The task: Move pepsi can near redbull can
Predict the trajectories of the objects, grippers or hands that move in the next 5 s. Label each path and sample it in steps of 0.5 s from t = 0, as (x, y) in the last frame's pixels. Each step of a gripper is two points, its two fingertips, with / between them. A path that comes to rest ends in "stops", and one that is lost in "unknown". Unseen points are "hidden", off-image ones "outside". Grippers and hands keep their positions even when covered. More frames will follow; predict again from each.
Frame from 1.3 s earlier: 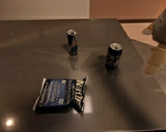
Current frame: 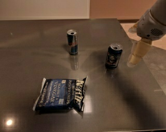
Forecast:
dark blue Pepsi can: (114, 56) (114, 56) (114, 56) (114, 56) (114, 57) (107, 53) (100, 50) (93, 47) (89, 46) (87, 46) (86, 46)
robot gripper: (130, 65)/(129, 31) (124, 64)/(123, 32) (120, 64)/(119, 35) (117, 63)/(116, 39) (113, 59)/(112, 46) (106, 55)/(106, 43) (100, 51)/(99, 40) (92, 48)/(92, 37) (88, 47)/(87, 36) (86, 47)/(85, 36) (85, 47)/(85, 36)

